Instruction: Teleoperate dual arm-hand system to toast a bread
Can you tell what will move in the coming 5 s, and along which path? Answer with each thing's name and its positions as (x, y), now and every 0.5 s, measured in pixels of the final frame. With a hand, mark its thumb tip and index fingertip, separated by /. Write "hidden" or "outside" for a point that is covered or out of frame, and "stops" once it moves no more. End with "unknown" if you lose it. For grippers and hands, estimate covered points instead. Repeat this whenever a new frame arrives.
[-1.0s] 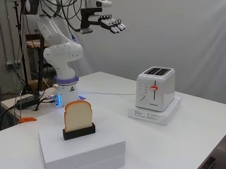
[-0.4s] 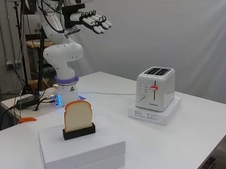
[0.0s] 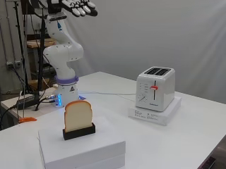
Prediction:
slice of bread: (78, 117) (78, 117) (78, 117) (77, 115) (78, 117) (75, 114) (94, 71) (135, 41) (159, 51) (160, 64) (161, 69)
five-fingered robot hand: (95, 14)/(94, 7) (95, 85)/(96, 106) (76, 91)/(75, 111) (76, 99)/(78, 104) (85, 87)/(88, 103) (74, 104)/(76, 113) (91, 60)/(96, 66) (131, 34)/(141, 36) (154, 49)/(165, 51) (156, 62)/(168, 65) (158, 64)/(171, 67)

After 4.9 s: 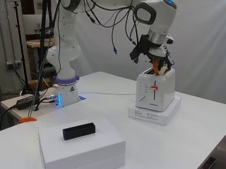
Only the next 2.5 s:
slice of bread: (161, 68) (163, 71) (163, 71) (163, 71) (163, 74) (163, 80)
red toaster lever: (154, 88) (154, 88) (154, 88) (154, 88) (154, 92) (153, 98)
five-fingered robot hand: (156, 64)/(169, 68) (164, 61)/(175, 62) (152, 75)/(157, 82) (154, 82)/(165, 93) (154, 90)/(168, 105) (153, 96)/(166, 114)

